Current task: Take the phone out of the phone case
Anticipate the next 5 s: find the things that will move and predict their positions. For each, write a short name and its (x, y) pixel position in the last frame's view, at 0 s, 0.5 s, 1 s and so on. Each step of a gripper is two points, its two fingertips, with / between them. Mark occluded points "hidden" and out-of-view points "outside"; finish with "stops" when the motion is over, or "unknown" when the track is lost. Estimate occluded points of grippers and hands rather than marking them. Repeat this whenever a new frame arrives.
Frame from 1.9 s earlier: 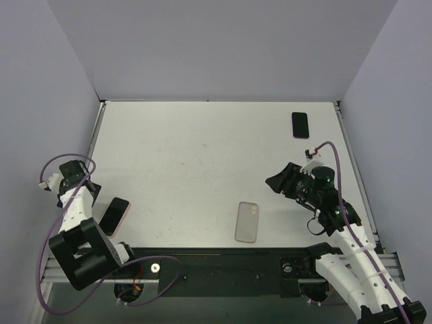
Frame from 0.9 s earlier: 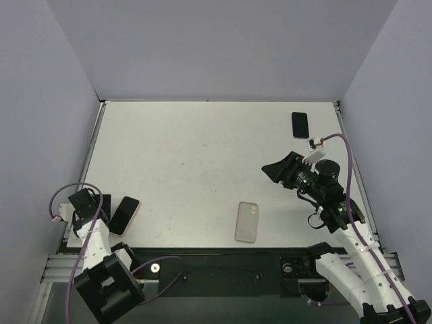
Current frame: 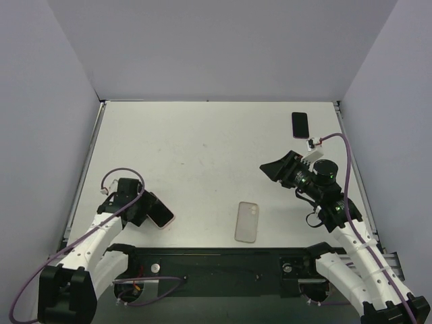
black smartphone: (158, 211) (158, 211) (158, 211) (158, 211) (158, 210) (159, 210) (160, 207) (171, 190) (200, 193) (208, 194) (212, 192)
pink phone case: (158, 211) (158, 211) (158, 211) (158, 211) (158, 210) (159, 210) (160, 207) (171, 190) (201, 193) (208, 194) (213, 192)
robot's left gripper: (145, 216)/(156, 201) (147, 214)/(162, 198) (145, 217)/(160, 200) (146, 221)/(161, 204) (149, 218)/(163, 201) (149, 217)/(163, 202) (148, 216)/(163, 203) (163, 193)/(178, 181) (195, 196)/(210, 187) (202, 199)/(216, 191) (180, 175)/(188, 166)
robot's right gripper: (261, 167)/(269, 170) (260, 169)/(268, 172) (260, 170)/(269, 172) (261, 171)/(270, 174) (261, 171)/(270, 174) (262, 172)/(270, 174) (262, 177)/(271, 179) (239, 199)/(248, 198) (208, 204)/(217, 202) (213, 200)/(215, 200) (216, 196)/(218, 196)

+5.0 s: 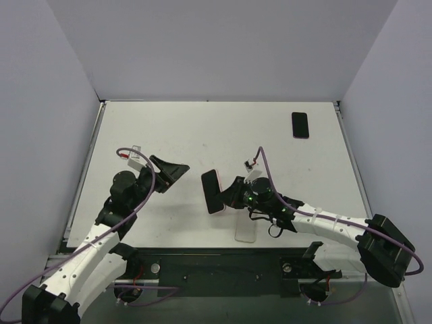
black smartphone: (213, 192) (216, 174) (210, 177) (209, 187) (209, 189) (205, 191) (202, 192) (199, 192) (197, 198) (192, 196) (191, 178)
pink phone case: (213, 192) (217, 174) (210, 177) (209, 187) (209, 189) (205, 191) (202, 192) (200, 192) (197, 198) (192, 196) (192, 178)
robot's left gripper: (180, 174)/(188, 166) (190, 177)/(192, 172) (204, 175)/(204, 175) (208, 173)/(207, 173) (211, 173)/(211, 173) (210, 176)/(210, 176) (210, 177)/(209, 177) (208, 176)/(207, 176) (206, 185)/(205, 185) (207, 185)/(206, 185) (196, 160)/(196, 159)
robot's right gripper: (217, 196)/(219, 196) (221, 180)/(222, 180) (217, 183)/(218, 183) (216, 195)/(217, 195) (215, 194)/(216, 193) (214, 217)/(215, 212) (212, 222)/(212, 220) (209, 220)/(210, 218) (203, 230)/(203, 226) (200, 220)/(201, 216) (219, 197)/(227, 192)

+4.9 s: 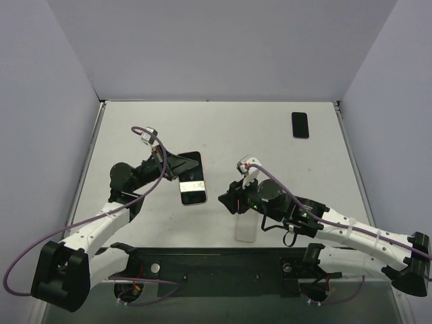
black smartphone: (192, 178) (188, 178) (186, 177) (185, 177) (184, 177) (186, 178) (191, 173) (207, 158) (209, 158) (212, 157) (213, 157)
pink phone case: (192, 178) (189, 178) (186, 177) (185, 177) (184, 177) (186, 178) (191, 173) (207, 159) (209, 158) (212, 157) (213, 157)
robot's left gripper: (198, 162)/(198, 161) (191, 159)/(191, 158) (187, 160)/(186, 159) (186, 161)/(185, 160) (185, 160)/(185, 159) (188, 162)/(187, 161) (193, 165)/(192, 162) (191, 174)/(193, 174) (198, 179)/(201, 179) (198, 176)/(200, 177) (202, 177)/(204, 178)
robot's right gripper: (219, 198)/(226, 192) (204, 194)/(207, 193) (201, 192)/(204, 192) (201, 192)/(204, 192) (201, 191)/(205, 192) (196, 190)/(199, 191) (195, 183)/(195, 184) (209, 168)/(209, 170) (212, 169)/(211, 170) stops

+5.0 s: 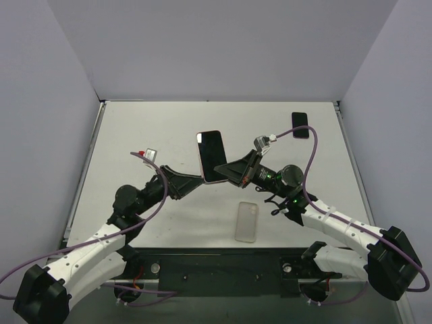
black smartphone: (213, 157) (213, 157) (230, 159) (247, 161) (253, 164) (254, 162) (265, 156) (276, 132) (277, 124) (281, 126) (283, 128)
pink phone case: (213, 157) (213, 158) (214, 185) (216, 213) (220, 219) (229, 222) stops
robot's left gripper: (203, 177)/(204, 178) (207, 169)/(208, 169) (194, 180)/(195, 180) (206, 228)/(206, 228) (214, 226)/(214, 226) (224, 230)/(224, 230) (211, 227)/(224, 221) (201, 217)/(214, 215) (200, 216)/(212, 215) stops
robot's right gripper: (214, 168)/(214, 169) (214, 169)/(214, 170) (234, 178)/(235, 179) (249, 175)/(251, 175) (252, 176)/(254, 177) (252, 175)/(253, 175) (266, 167)/(268, 169) (274, 137)/(276, 138) (277, 130)/(279, 131) (280, 136)/(283, 138) (283, 136)/(289, 139)

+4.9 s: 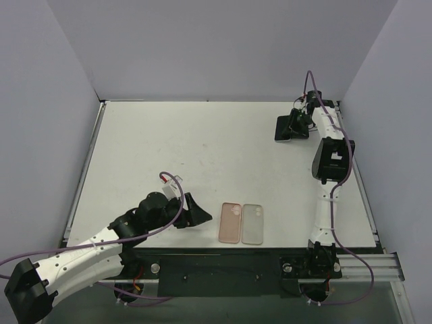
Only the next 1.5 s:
robot's left gripper: (199, 218)/(211, 216) (199, 218)/(211, 216) (197, 190)/(211, 191) (154, 150)/(174, 153)
robot's right gripper: (282, 136)/(288, 138) (283, 135)/(291, 138) (287, 130)/(304, 133) (297, 167)/(325, 172)

